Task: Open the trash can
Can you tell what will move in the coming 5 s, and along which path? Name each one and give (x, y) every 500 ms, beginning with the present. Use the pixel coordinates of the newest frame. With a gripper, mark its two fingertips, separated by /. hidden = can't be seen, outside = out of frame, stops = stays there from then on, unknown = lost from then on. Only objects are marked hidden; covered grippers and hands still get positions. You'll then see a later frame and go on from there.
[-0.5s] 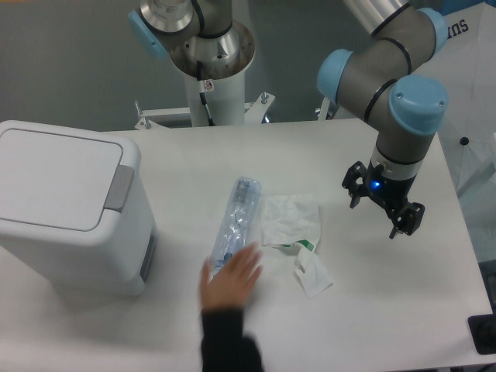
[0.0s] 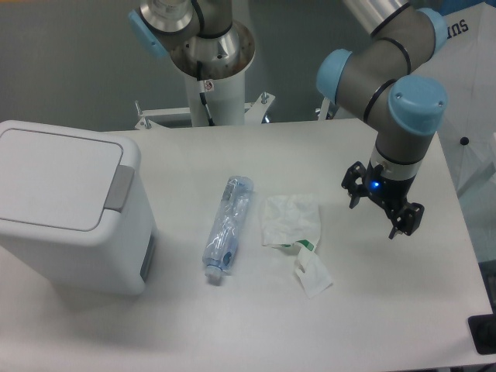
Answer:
gripper: (394, 235)/(356, 207) (380, 229)/(342, 203) (336, 243)/(294, 219) (284, 250)/(242, 225) (226, 247)/(179, 221) (193, 233)/(138, 206) (181, 228)/(126, 201) (179, 223)/(126, 196) (182, 223)/(130, 198) stops

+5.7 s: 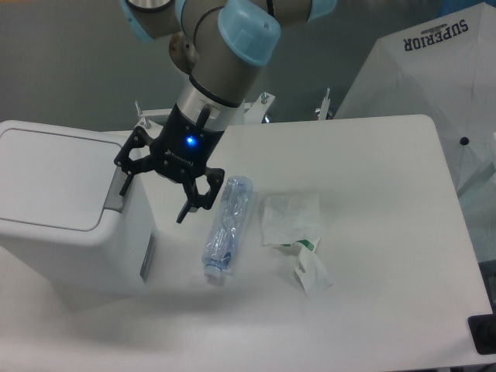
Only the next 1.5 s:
gripper: (177, 219)/(125, 193) (176, 221)/(124, 196) (177, 221)/(125, 196) (205, 218)/(147, 193)

